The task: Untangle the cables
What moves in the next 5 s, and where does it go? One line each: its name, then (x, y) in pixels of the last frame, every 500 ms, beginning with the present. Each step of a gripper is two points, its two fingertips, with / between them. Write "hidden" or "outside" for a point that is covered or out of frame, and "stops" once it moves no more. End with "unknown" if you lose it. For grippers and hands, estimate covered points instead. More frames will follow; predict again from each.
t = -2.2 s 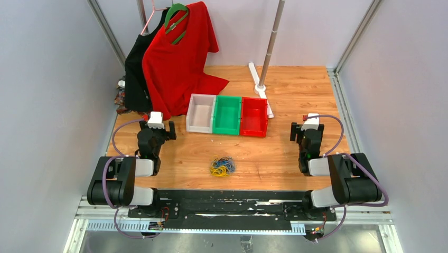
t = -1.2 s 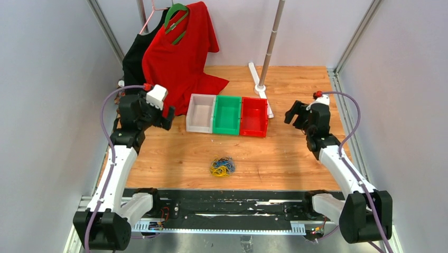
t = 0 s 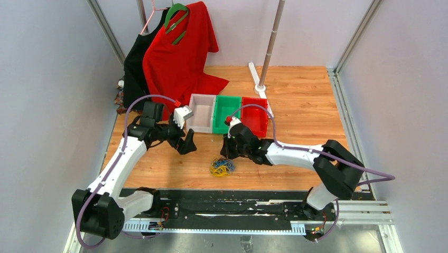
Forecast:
yellow cable: (221, 170) (221, 170) (218, 171) (215, 167) (209, 162) (204, 161) (201, 160) (202, 159) (203, 159) (207, 159) (216, 160)
blue cable: (224, 166) (224, 166) (223, 167) (219, 163) (213, 158) (208, 157) (206, 156) (207, 153) (207, 154) (210, 155) (218, 157)
thin brown cable: (223, 164) (223, 164) (221, 166) (218, 162) (212, 157) (207, 154) (204, 152) (205, 149) (205, 149) (209, 150) (216, 154)
thin brown cable: (223, 164) (223, 164) (221, 166) (218, 162) (212, 158) (207, 156) (204, 154) (205, 151) (205, 151) (209, 152) (216, 155)
thin brown cable: (224, 165) (224, 165) (222, 167) (219, 163) (212, 159) (207, 157) (204, 155) (205, 153) (205, 153) (209, 154) (217, 157)
robot's left gripper: (186, 136)/(197, 148) (193, 141)/(201, 154) (192, 139)/(201, 153) (197, 138)/(205, 153) (204, 145)/(207, 157) (205, 153)/(205, 153) (204, 150)/(204, 150) (205, 146)/(205, 146) (205, 148)/(205, 148) (201, 148)/(202, 150) (203, 147)/(206, 156)
robot's right gripper: (221, 153)/(221, 153) (218, 154)/(228, 151) (219, 158)/(220, 158) (215, 153)/(215, 152) (203, 147)/(203, 147) (198, 143)/(199, 143) (206, 140)/(212, 137) (207, 140)/(215, 136) (204, 137)/(205, 137) (211, 140)/(211, 140) (211, 144)/(211, 144)

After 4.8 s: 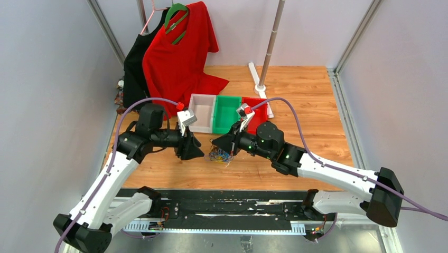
yellow cable: (219, 157) (208, 165) (198, 168) (197, 161) (197, 161) (195, 157) (201, 153) (215, 167) (225, 169) (222, 166) (221, 165)
blue cable: (221, 155) (211, 161) (202, 165) (200, 155) (197, 154) (199, 153) (198, 149) (213, 159) (222, 159) (220, 156) (219, 156)
thin brown cable: (218, 152) (209, 159) (200, 161) (198, 151) (196, 149) (197, 148) (197, 146) (204, 141) (200, 119) (184, 90) (177, 88)
thin brown cable: (219, 153) (209, 160) (200, 163) (199, 153) (197, 152) (197, 151) (199, 148) (211, 154) (219, 153) stops
thin brown cable: (221, 154) (210, 161) (200, 164) (200, 155) (197, 154) (198, 153) (200, 150) (214, 159) (223, 160) stops
robot's left gripper: (201, 146)/(205, 154) (203, 144)/(204, 152) (202, 149)/(202, 150) (197, 139)/(197, 139) (193, 136)/(193, 136) (197, 137)/(197, 137) (200, 138)/(200, 138) (197, 131)/(197, 131) (186, 105)/(186, 105) (156, 64)/(156, 64) (146, 61)/(146, 61)
robot's right gripper: (212, 142)/(213, 142) (204, 148)/(204, 148) (200, 153)/(200, 153) (199, 145)/(205, 138) (195, 141)/(206, 132) (191, 134)/(203, 126) (188, 132)/(200, 125) (206, 144)/(216, 139) (215, 149)/(224, 146) (218, 157)/(228, 154) (220, 158)/(229, 155)

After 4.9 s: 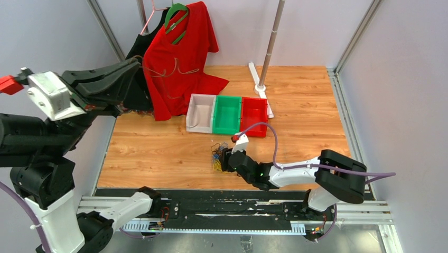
thin brown cable: (175, 84) (193, 120) (208, 116) (202, 111) (205, 110) (202, 100) (203, 111) (202, 117) (202, 119) (202, 119) hidden
robot's left gripper: (141, 57)/(141, 57) (186, 95)/(186, 95) (191, 93)/(191, 93) (198, 85)/(198, 85) (196, 79)/(196, 79) (193, 65)/(193, 65) (198, 91)/(198, 91) (199, 106)/(199, 106) (192, 95)/(203, 108) (202, 129)/(209, 143) (215, 144)/(217, 154)
robot's right gripper: (220, 158)/(229, 155) (222, 150)/(236, 146) (228, 146)/(243, 142) (232, 142)/(246, 139) (235, 141)/(248, 139) (236, 140)/(249, 138) (236, 141)/(249, 139) (237, 141)/(250, 139) (238, 142)/(250, 140) (236, 150)/(248, 148) (234, 156)/(243, 154)

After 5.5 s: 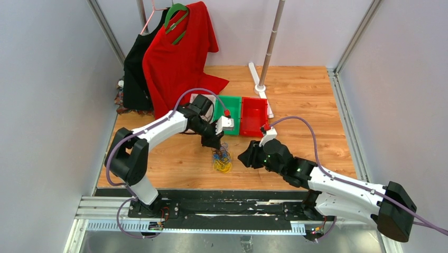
thin brown cable: (220, 152) (220, 152) (220, 152) (220, 152) (218, 152) (218, 152) (218, 153) (218, 155) (219, 145) (213, 122) (194, 110)
robot's left gripper: (220, 148)/(220, 149) (219, 147)/(219, 147) (221, 143)/(220, 154) (219, 149)/(219, 149) (215, 148)/(215, 148) (215, 142)/(215, 142) (216, 142)/(216, 142) (218, 143)/(218, 143) (217, 130)/(217, 130) (197, 100)/(197, 100) (181, 69)/(181, 69)
robot's right gripper: (239, 156)/(245, 155) (240, 156)/(244, 156) (239, 156)/(246, 155) (239, 156)/(245, 155) (233, 155)/(244, 153) (220, 149)/(233, 144) (218, 145)/(231, 140) (211, 143)/(224, 137) (208, 146)/(219, 142) (215, 156)/(225, 154) (222, 162)/(227, 161)

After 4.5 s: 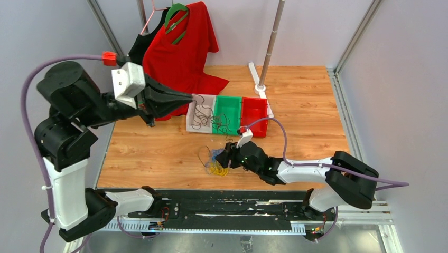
thin brown cable: (213, 120) (193, 108) (180, 92) (175, 84) (202, 108) (204, 108) (204, 109) (204, 111) stops
thin brown cable: (225, 155) (228, 156) (230, 157) (232, 158) (234, 159) (236, 159) (236, 159) (235, 159) stops
robot's left gripper: (195, 96)/(195, 96) (180, 67)/(180, 67) (141, 27)/(141, 27) (182, 62)/(182, 62) (200, 80)/(200, 80) (200, 78)/(200, 78) (205, 85)/(205, 85) (206, 100)/(206, 100) (201, 96)/(210, 106) (198, 97)/(210, 112) (199, 121)/(207, 135)
robot's right gripper: (216, 157)/(226, 155) (222, 163)/(227, 162) (227, 166)/(230, 166) (230, 158)/(233, 157) (240, 153)/(240, 153) (243, 153)/(244, 153) (246, 152)/(246, 152) (247, 150)/(247, 150) (242, 150)/(249, 150) (240, 156)/(247, 156) (235, 156)/(243, 156)

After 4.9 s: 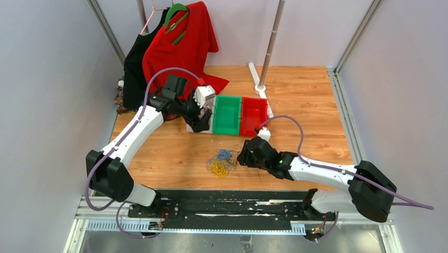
thin brown cable: (232, 159) (233, 159) (233, 159) (232, 159) (232, 158) (231, 157) (229, 154) (222, 150) (215, 147) (212, 149) (206, 148)
robot's left gripper: (200, 115)/(209, 128) (198, 126)/(205, 141) (199, 126)/(205, 141) (199, 126)/(205, 141) (198, 126)/(204, 142) (198, 126)/(204, 142) (198, 126)/(204, 142) (197, 128)/(203, 144) (195, 133)/(198, 152) (196, 140)/(194, 163) (193, 133)/(194, 155)
robot's right gripper: (238, 157)/(246, 158) (229, 149)/(233, 149) (229, 147)/(232, 147) (225, 150)/(231, 152) (225, 147)/(230, 149) (224, 146)/(229, 148) (221, 142)/(225, 144) (218, 140)/(219, 140) (206, 133)/(207, 133) (200, 144)/(200, 144) (195, 151)/(195, 150)

